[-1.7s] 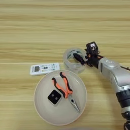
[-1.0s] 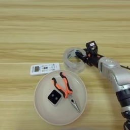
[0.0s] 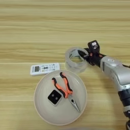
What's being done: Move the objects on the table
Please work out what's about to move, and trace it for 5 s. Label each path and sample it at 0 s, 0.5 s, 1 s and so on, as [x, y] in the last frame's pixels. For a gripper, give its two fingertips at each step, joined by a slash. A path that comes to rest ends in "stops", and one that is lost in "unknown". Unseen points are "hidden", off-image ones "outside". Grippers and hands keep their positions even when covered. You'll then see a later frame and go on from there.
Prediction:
clear tape roll: [77, 60] [84, 62] [92, 63] [102, 65] [113, 66] [120, 67] [122, 67] [120, 68] [119, 68] stops
black robot gripper: [78, 50]/[82, 48] [86, 52]/[90, 50] [94, 53]/[98, 52] [104, 55]/[109, 54] [117, 57]/[121, 56] [125, 58]/[129, 57] [125, 59]/[129, 57] [122, 60]/[129, 56] [118, 59]/[129, 54] [115, 54]/[128, 48] [98, 49]/[117, 41]

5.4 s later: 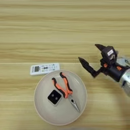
clear tape roll: [119, 68] [119, 68] [119, 68] [119, 68] [119, 68] [120, 67] [124, 66] [125, 65] stops
round beige plate: [61, 97] [61, 97] [61, 98] [63, 96] [70, 90] [78, 84] [84, 80] [88, 78] [89, 76] stops
orange and black pliers: [67, 91] [67, 91] [66, 91] [68, 89] [75, 84] [83, 78] [88, 76] [92, 74] [93, 73] stops
small black and silver cube camera: [55, 98] [55, 98] [55, 98] [57, 97] [65, 91] [73, 84] [78, 81] [82, 78] [83, 77] stops
black robot gripper: [78, 57]/[95, 45] [71, 74]/[85, 60] [71, 79]/[84, 63] [73, 79]/[85, 64] [80, 72]/[93, 58] [89, 68]/[102, 54] [95, 66]/[108, 52] [100, 63]/[114, 49] [102, 62]/[115, 48] [100, 60]/[115, 46] [98, 57]/[113, 44]

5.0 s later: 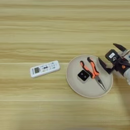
round beige plate: [90, 76] [90, 76] [90, 76] [90, 76] [90, 76] [90, 76] [90, 76] [90, 76] [92, 75] [93, 75] [93, 75]
small black and silver cube camera: [83, 77] [83, 77] [83, 77] [83, 77] [83, 77] [83, 77] [83, 77] [83, 77] [86, 76] [88, 76] [88, 76]
black robot gripper: [98, 57]/[113, 44] [90, 47]/[106, 34] [81, 46]/[95, 30] [72, 48]/[82, 30] [59, 54]/[65, 35] [49, 63]/[54, 44] [45, 72]/[48, 53] [45, 74]/[49, 57] [46, 75]/[51, 58] [47, 75]/[52, 59] [47, 75]/[52, 60]

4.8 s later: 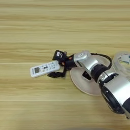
white remote control: [45, 69] [44, 69] [42, 66] [42, 65] [39, 62] [40, 54] [53, 44] [72, 38] [102, 35] [127, 40] hidden
black robot gripper: [47, 75]/[52, 59] [48, 74]/[51, 61] [48, 72]/[51, 61] [48, 72]/[51, 61] [45, 69]/[48, 58] [45, 61]/[49, 51] [56, 52]/[63, 43] [74, 47]/[82, 38] [101, 44]/[111, 38] [124, 48]/[129, 43] outside

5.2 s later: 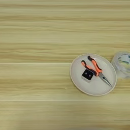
black robot gripper: outside outside outside outside outside outside outside outside [108, 50]/[127, 42] [99, 56]/[117, 47] [85, 66]/[101, 55]

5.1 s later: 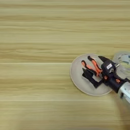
round beige plate: [93, 75] [93, 75] [93, 75] [93, 75] [94, 75] [94, 76] [94, 76] [95, 77] stops
small black and silver cube camera: [88, 76] [88, 76] [88, 76] [88, 76] [88, 76] [88, 78] [88, 78] [89, 78] [88, 77] [82, 71] [69, 64]
black robot gripper: [82, 68]/[98, 56] [79, 74]/[94, 63] [79, 77]/[93, 66] [78, 77]/[91, 66] [81, 76]/[90, 68] [82, 80]/[89, 72] [81, 79]/[90, 71] [83, 79]/[90, 71] [83, 78]/[90, 71] [76, 72]/[84, 65] [63, 65]/[71, 58]

